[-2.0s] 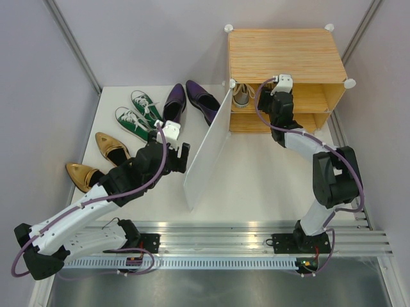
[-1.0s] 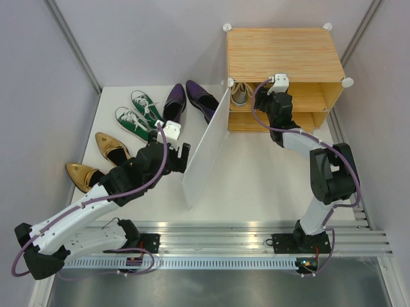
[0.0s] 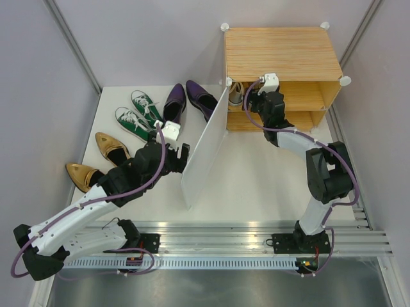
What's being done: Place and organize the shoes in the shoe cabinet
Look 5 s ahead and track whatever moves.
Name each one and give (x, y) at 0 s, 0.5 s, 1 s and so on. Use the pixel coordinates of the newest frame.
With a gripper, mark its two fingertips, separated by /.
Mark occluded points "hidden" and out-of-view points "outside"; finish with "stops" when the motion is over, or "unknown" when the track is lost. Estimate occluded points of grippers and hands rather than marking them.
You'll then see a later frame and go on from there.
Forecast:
gold loafer: (95, 182) (95, 182) (95, 182) (95, 182) (95, 182) (95, 182) (96, 182) (96, 182) (96, 184) (93, 171) (107, 134)
robot's left gripper: (168, 146)/(188, 153) (168, 146)/(188, 154) (163, 144)/(184, 151) (142, 138)/(164, 139) (131, 117)/(151, 112) (105, 169)/(120, 152) (103, 189)/(114, 173) (113, 186)/(119, 176) (124, 183)/(124, 183) (114, 170)/(114, 170) (133, 118)/(133, 118)
robot's right gripper: (244, 97)/(262, 95) (245, 101)/(264, 99) (256, 112)/(276, 111) (259, 127)/(275, 129) (258, 139)/(272, 141) (253, 145)/(265, 147) (253, 146)/(265, 148) (255, 145)/(267, 147) (258, 144)/(270, 146) stops

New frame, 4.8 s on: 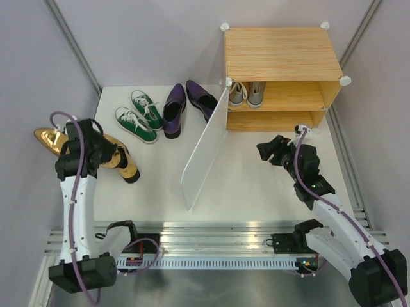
gold loafer: (78, 148) (165, 105) (239, 84) (258, 163) (250, 164) (245, 163) (245, 163) (245, 163) (244, 163) (244, 163) (249, 164)
robot's left gripper: (114, 148)/(114, 148) (185, 85)/(185, 85) (259, 143)/(259, 143) (261, 193)/(261, 193) (254, 176)/(260, 177) (258, 164)/(270, 167) (199, 105)/(216, 108) (143, 132)/(164, 132) (141, 137)/(162, 136) (144, 137)/(165, 137) (147, 138)/(168, 138)
robot's right gripper: (258, 145)/(270, 147) (282, 136)/(297, 141) (359, 145)/(369, 160) (348, 145)/(361, 161) (323, 143)/(338, 157) (321, 145)/(336, 158) (278, 153)/(296, 160) (245, 175)/(263, 177) (234, 183)/(254, 182) (230, 173)/(252, 174) (232, 175)/(252, 177)

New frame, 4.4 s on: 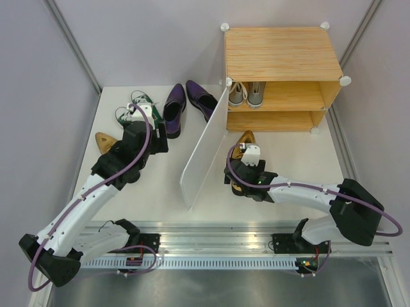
gold loafer: (243, 163) (249, 164) (254, 164) (259, 165) (266, 156) (268, 154) (265, 165) (259, 172) (256, 175) stops
robot's left gripper: (144, 137)/(164, 137) (147, 137)/(167, 138) (149, 138)/(169, 139) (150, 138)/(170, 139) (150, 138)/(170, 139) (150, 138)/(170, 139) (152, 138)/(172, 140) (153, 139)/(173, 140) (153, 139)/(173, 141) stops
robot's right gripper: (230, 173)/(251, 175) (231, 175)/(252, 178) (235, 172)/(250, 175) (251, 178)/(267, 181) (259, 174)/(275, 176) (264, 160)/(280, 161) (265, 161)/(280, 162) (255, 184)/(271, 184) (250, 187)/(270, 187) (245, 185)/(266, 184) (246, 183)/(263, 183)

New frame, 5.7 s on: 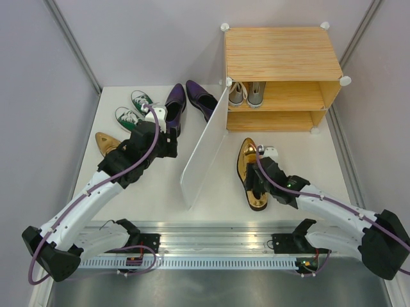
gold loafer: (252, 174) (260, 171) (276, 152) (282, 124) (283, 103) (281, 94) stops
robot's right gripper: (245, 182)/(261, 182) (253, 178)/(268, 178) (269, 161)/(284, 164) (280, 126)/(293, 130) (282, 102)/(294, 106) (282, 92)/(292, 95) (280, 91)/(290, 94) (279, 89)/(295, 95) (279, 91)/(297, 97) (281, 86)/(300, 93) (284, 97)/(304, 103)

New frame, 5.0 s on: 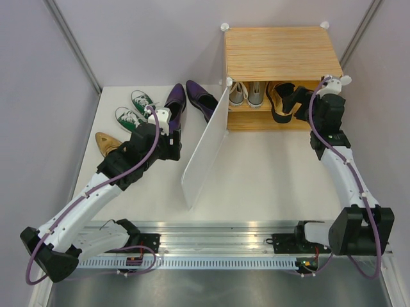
gold loafer: (279, 94) (279, 94) (279, 94) (279, 93) (280, 90) (282, 86) stops
robot's right gripper: (284, 99)/(305, 104) (271, 117)/(291, 119) (273, 115)/(293, 116) (273, 113)/(290, 114) (277, 106)/(294, 109) (278, 102)/(295, 104) (277, 99)/(295, 101) (276, 101)/(297, 103) (278, 99)/(294, 101) (278, 96)/(294, 97) (276, 96)/(292, 96)

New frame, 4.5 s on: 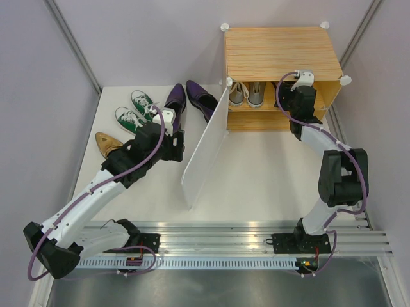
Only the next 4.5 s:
robot's right gripper: (278, 96)/(294, 97) (276, 96)/(292, 96) (271, 94)/(287, 94) (270, 94)/(286, 94) (265, 96)/(284, 96) (268, 107)/(282, 108) (273, 105)/(281, 106) (274, 102)/(281, 104) (272, 104)/(285, 107) (277, 126)/(290, 129)

